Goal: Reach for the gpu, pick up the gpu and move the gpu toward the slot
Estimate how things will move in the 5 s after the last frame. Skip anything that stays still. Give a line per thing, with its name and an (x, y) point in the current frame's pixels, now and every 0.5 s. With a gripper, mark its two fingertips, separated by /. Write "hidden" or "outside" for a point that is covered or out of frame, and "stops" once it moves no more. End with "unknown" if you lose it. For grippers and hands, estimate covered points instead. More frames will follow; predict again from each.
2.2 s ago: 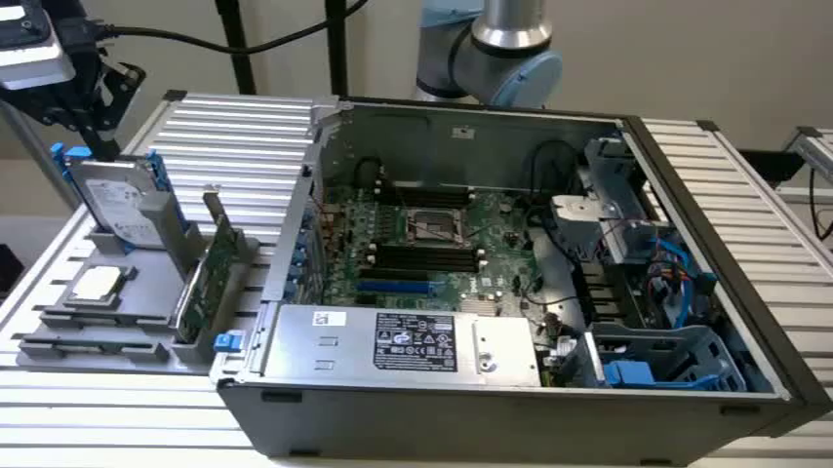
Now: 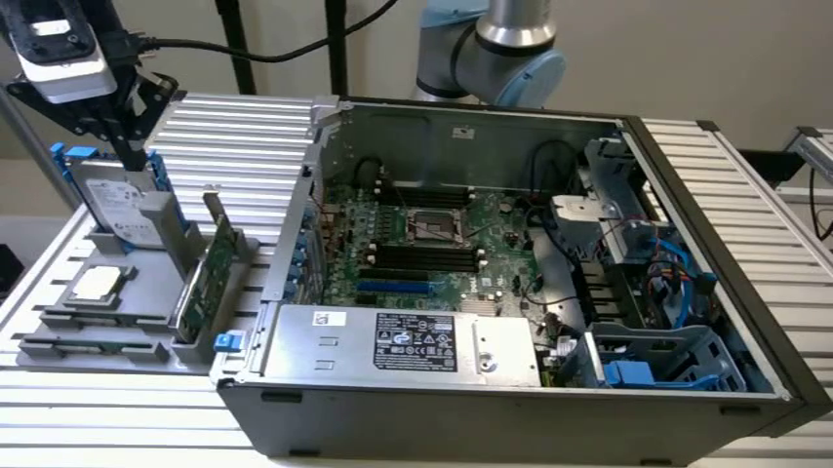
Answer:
black two-finger gripper: (131, 170)/(141, 169) (144, 179)/(154, 177) (157, 188)/(167, 186) (160, 190)/(169, 187) (160, 190)/(169, 187) (156, 190)/(173, 187) (152, 190)/(178, 188) (151, 193)/(181, 192) (151, 197)/(185, 196) (150, 200)/(188, 199) (150, 208)/(189, 208)

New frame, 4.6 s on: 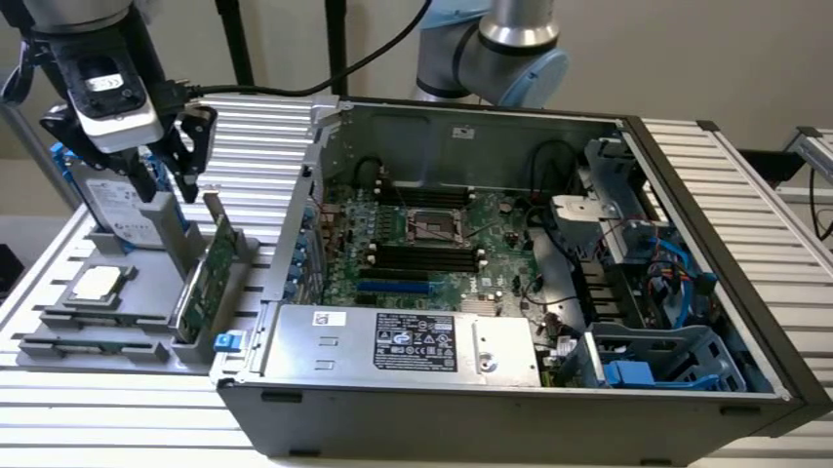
black two-finger gripper: (150, 200)/(189, 200) (151, 210)/(190, 210) (152, 220)/(191, 219) (154, 227)/(193, 226) (155, 234)/(194, 234) (158, 240)/(197, 239) (162, 246)/(201, 244) (166, 252)/(204, 251) (169, 258)/(207, 256) (171, 263)/(208, 261) (172, 268)/(210, 266)

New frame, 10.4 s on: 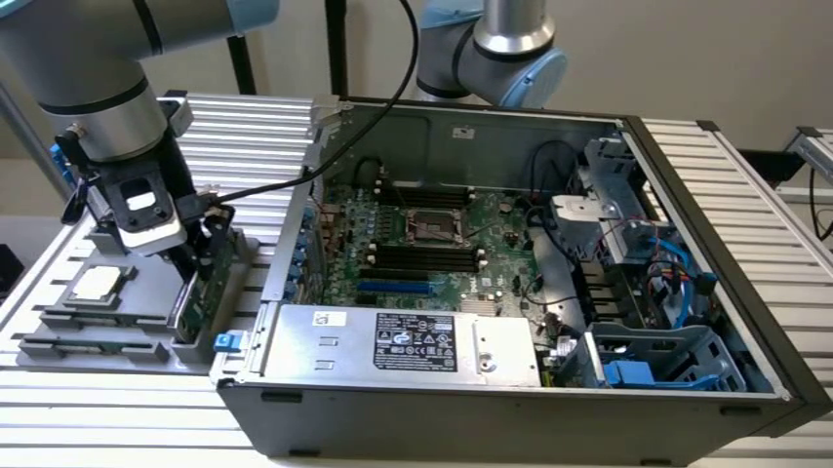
green graphics card: (206, 278) (206, 278) (205, 278) (204, 277) (203, 275) (201, 272) (197, 266) (192, 257) (188, 246) (189, 235) (191, 224)
black two-finger gripper: (187, 281)/(208, 277) (187, 281)/(208, 277) (187, 279)/(208, 276) (186, 277)/(207, 274) (185, 275)/(205, 272) (183, 272)/(204, 269) (180, 265)/(200, 264) (175, 255)/(196, 253) (171, 243)/(193, 241) (173, 228)/(195, 227) (175, 214)/(197, 212)

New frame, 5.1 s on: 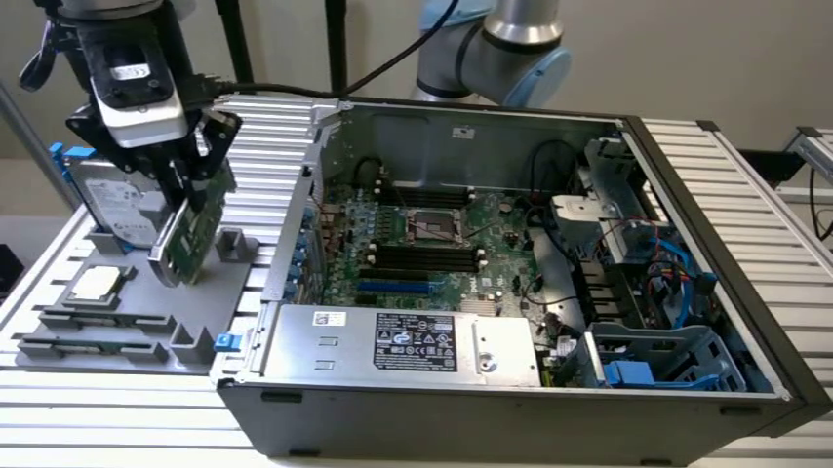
green graphics card: (191, 222) (200, 208) (214, 192) (232, 175) (251, 159) (276, 155) (302, 156) (329, 158) (356, 158) (385, 159) (412, 160)
black two-finger gripper: (176, 211)/(198, 209) (184, 191)/(207, 191) (199, 172)/(222, 172) (217, 152)/(240, 153) (239, 134)/(262, 135) (265, 129)/(289, 130) (294, 129)/(316, 131) (323, 131)/(345, 133) (352, 132)/(373, 135) (380, 134)/(401, 137) (407, 136)/(428, 138)

